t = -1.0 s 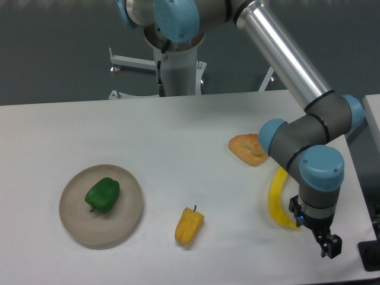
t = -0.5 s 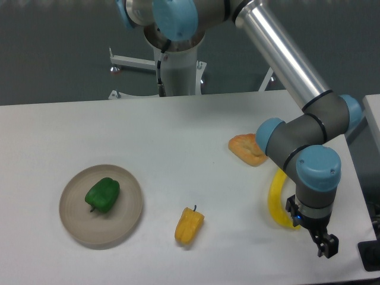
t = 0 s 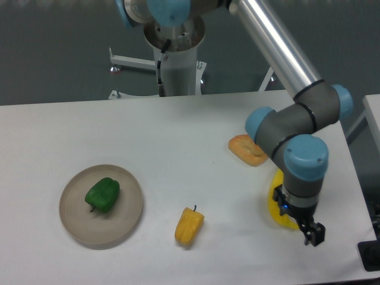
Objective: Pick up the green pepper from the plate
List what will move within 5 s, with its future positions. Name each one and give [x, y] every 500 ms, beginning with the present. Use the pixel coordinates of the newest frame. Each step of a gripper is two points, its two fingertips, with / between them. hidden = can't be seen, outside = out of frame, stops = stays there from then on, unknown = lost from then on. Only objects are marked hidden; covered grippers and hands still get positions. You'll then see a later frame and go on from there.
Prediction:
green pepper: [103, 195] [103, 195] [103, 195] [103, 195] [103, 195] [103, 195] [103, 195] [103, 195] [101, 195] [109, 194] [141, 191]
gripper: [313, 243]/[289, 216] [274, 218]/[247, 195] [219, 190]/[190, 174] [168, 185]/[136, 173] [139, 184]/[108, 173] [122, 187]/[93, 174] [117, 191]/[89, 177] [117, 193]/[89, 179] [112, 193]/[94, 184] [107, 190]/[100, 187] [145, 187]/[138, 183]

